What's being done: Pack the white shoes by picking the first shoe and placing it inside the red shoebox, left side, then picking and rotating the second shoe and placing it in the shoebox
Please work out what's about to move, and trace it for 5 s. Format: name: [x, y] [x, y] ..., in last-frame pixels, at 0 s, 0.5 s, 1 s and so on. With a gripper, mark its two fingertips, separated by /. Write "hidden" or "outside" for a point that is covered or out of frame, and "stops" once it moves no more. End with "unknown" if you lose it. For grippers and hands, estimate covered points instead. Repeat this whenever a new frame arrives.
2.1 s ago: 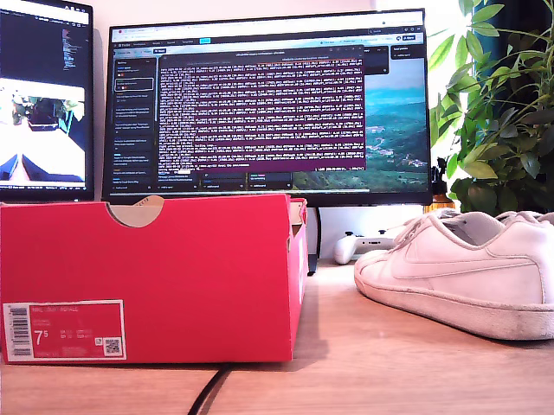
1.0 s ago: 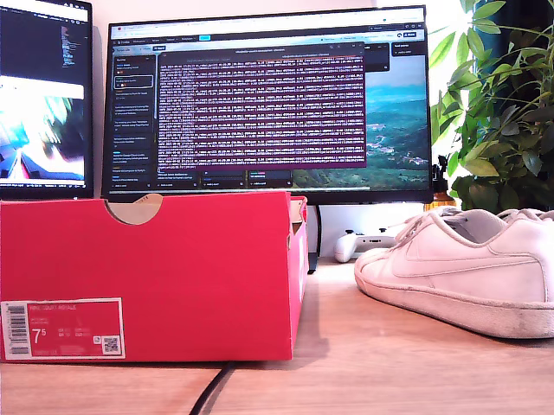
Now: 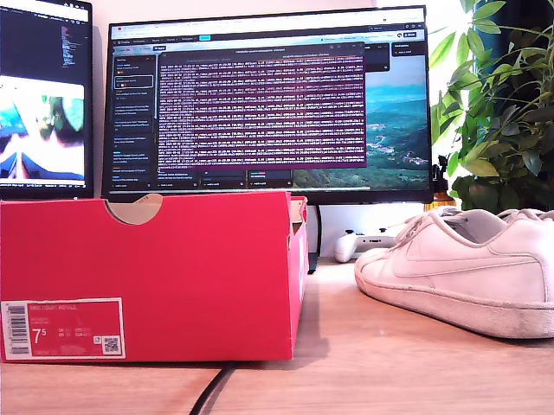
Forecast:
white sneaker: [461, 273] [461, 273] [461, 273] [461, 273] [459, 271] [435, 235] [310, 119] [228, 140] [188, 201] [166, 258] [158, 268]
black robot gripper: outside outside outside [443, 232]/[482, 241] [429, 286]/[460, 259] [400, 243]/[420, 226] [271, 104]/[290, 107] [196, 120]/[215, 126] [160, 177]/[178, 184] [142, 228]/[158, 235] [129, 209]/[150, 222]

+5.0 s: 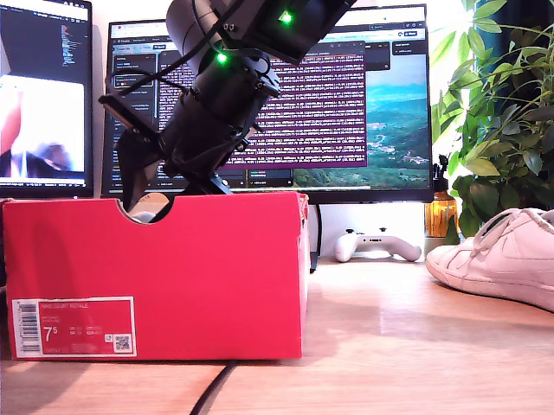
white sneaker: [506, 260] [506, 260] [506, 260] [506, 260] [506, 260] [506, 260] [506, 260] [506, 260] [496, 252] [476, 237] [439, 164]
black robot gripper: [127, 212]/[149, 225] [165, 146]/[186, 160] [272, 123]/[304, 134] [356, 154]/[395, 152] [403, 163]/[449, 158] outside outside outside outside outside outside

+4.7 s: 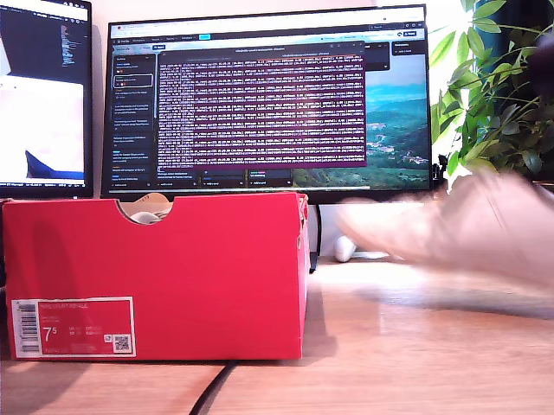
white sneaker: [467, 230] [417, 113] [315, 40] [257, 73] [246, 142] [244, 215] hidden hidden hidden hidden [228, 264]
black robot gripper: outside [483, 93]/[492, 86] [370, 43]/[381, 38] [291, 57]/[303, 55] [268, 121]/[279, 119] [254, 193]/[264, 191] [256, 219]/[267, 214] [261, 201]/[271, 195] [278, 177]/[284, 174] [302, 165]/[307, 164] [340, 164]/[344, 163]

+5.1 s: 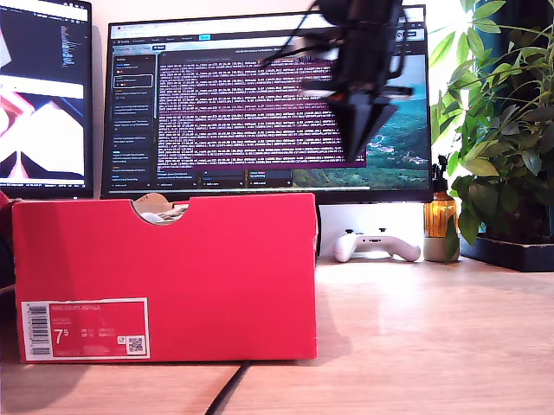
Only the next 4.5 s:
black robot gripper: [348, 163]/[352, 162] [360, 153]/[365, 152] [395, 109]/[400, 108] [475, 113]/[480, 112] outside outside outside outside outside outside

